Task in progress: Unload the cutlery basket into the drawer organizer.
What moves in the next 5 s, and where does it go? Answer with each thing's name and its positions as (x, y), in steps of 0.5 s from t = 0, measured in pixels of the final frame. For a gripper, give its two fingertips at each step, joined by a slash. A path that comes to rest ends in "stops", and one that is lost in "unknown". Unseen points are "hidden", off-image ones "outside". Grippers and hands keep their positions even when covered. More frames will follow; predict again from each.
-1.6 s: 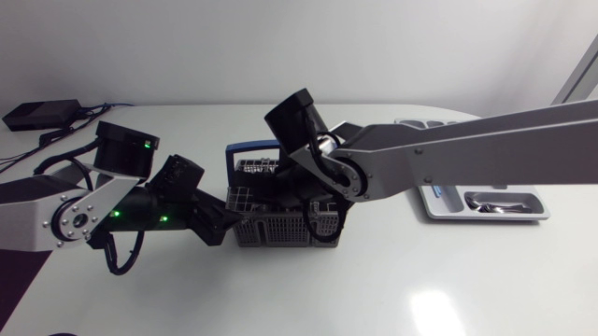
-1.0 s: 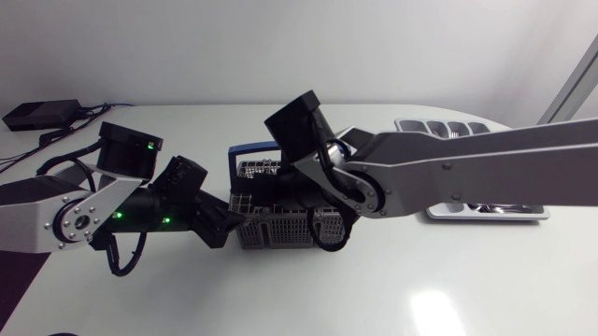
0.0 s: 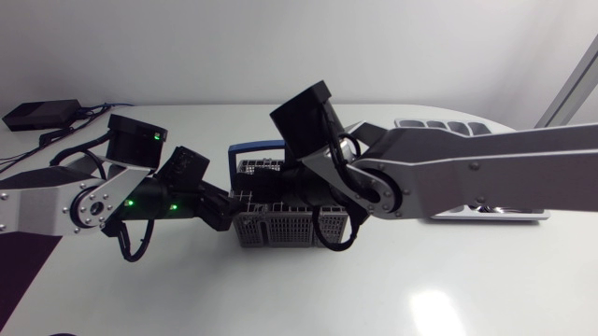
robot's right gripper: (257, 191)/(275, 192) (254, 195)/(272, 196) (255, 196)/(272, 199) (254, 197)/(270, 199) (255, 196)/(269, 198) (256, 195)/(268, 197) (257, 195)/(267, 197) (258, 195)/(266, 197) (261, 194)/(263, 194) stops

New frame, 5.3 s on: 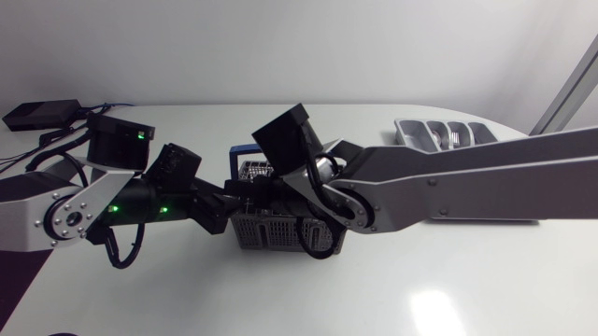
metal spoon: hidden hidden hidden (269, 207) (274, 197) (287, 178) (314, 156) (351, 141) (424, 156) (497, 172) (517, 193)
robot's left gripper: (225, 198)/(244, 213) (225, 194)/(247, 208) (226, 195)/(248, 209) (224, 193)/(247, 208) (225, 193)/(247, 208) (225, 200)/(247, 215) (229, 198)/(251, 213) (237, 187)/(261, 199) (227, 160)/(254, 174) (223, 170)/(250, 184) (221, 176)/(248, 190)
robot's right gripper: (261, 195)/(261, 195) (261, 190)/(261, 190) (262, 186)/(262, 186) (262, 176)/(262, 176) (263, 162)/(263, 162) (274, 131)/(274, 131) (304, 124)/(304, 124) (350, 116)/(350, 116) (425, 107)/(425, 107) (489, 160)/(489, 160) (504, 182)/(504, 182)

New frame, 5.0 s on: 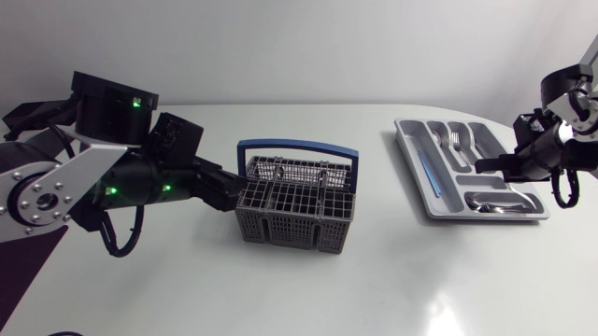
gray cutlery basket with blue handle: (295, 199) (295, 199) (295, 199) (295, 199) (291, 193) (287, 189) stops
metal spoon: (517, 193) (500, 199) stops
robot's left gripper: (221, 176)/(248, 190) (219, 179)/(245, 194) (200, 181)/(227, 192) (197, 186)/(222, 195) (207, 197)/(231, 207) (208, 198)/(231, 208) (206, 196)/(231, 207) (182, 178)/(215, 191) (148, 157)/(189, 171) (92, 156)/(142, 166) (77, 178)/(131, 186)
robot's right gripper: (504, 182)/(504, 182) (494, 190)/(497, 190) (460, 183)/(489, 183) (385, 190)/(422, 189) (348, 212)/(384, 211) (344, 198)/(380, 198) (346, 198)/(383, 198) (364, 189)/(403, 189) (389, 180)/(433, 179) (425, 183)/(471, 183) (446, 198)/(495, 199)

